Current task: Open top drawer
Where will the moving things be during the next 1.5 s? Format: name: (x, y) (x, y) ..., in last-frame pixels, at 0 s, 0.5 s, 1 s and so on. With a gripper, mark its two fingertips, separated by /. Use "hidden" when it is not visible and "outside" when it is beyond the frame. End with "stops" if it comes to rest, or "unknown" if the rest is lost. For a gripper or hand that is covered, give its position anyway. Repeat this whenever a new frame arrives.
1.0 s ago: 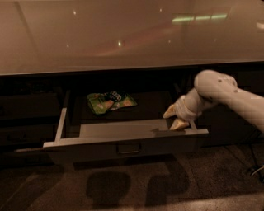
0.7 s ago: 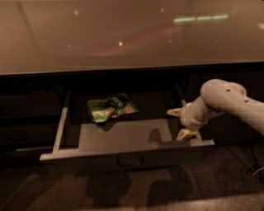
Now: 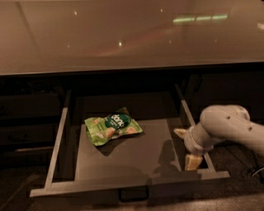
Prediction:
gray drawer: (127, 141) (128, 148) (129, 151) (129, 151)
green chip bag: (112, 127) (112, 136) (112, 138) (112, 138)
robot gripper: (174, 130)/(188, 171) (177, 140)/(191, 185) (176, 138)/(190, 183) (174, 128)/(188, 172)

